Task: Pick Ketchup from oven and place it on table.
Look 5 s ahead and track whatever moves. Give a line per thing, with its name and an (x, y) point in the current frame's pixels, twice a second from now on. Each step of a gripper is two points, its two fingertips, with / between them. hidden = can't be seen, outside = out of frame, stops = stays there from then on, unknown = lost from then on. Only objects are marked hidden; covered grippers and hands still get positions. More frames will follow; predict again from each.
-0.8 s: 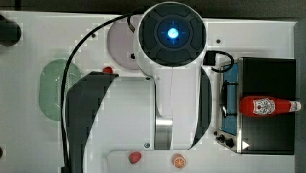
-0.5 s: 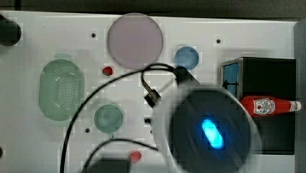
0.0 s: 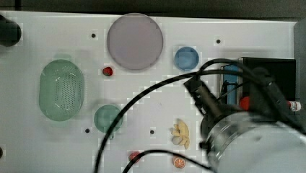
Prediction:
red ketchup bottle: (268, 106) (268, 106) (268, 106) (268, 106) (270, 104) (274, 101) (256, 78) (219, 40) hidden hidden (167, 88)
gripper: (219, 124)/(196, 88) (270, 116)/(261, 85) (287, 125)/(284, 97) (264, 120)/(263, 96) (262, 115)/(262, 95) (261, 112)/(260, 95) (283, 95)/(279, 73) (218, 72)/(204, 49) (149, 93)/(134, 80) (163, 108)/(152, 96) (172, 102)/(162, 89)

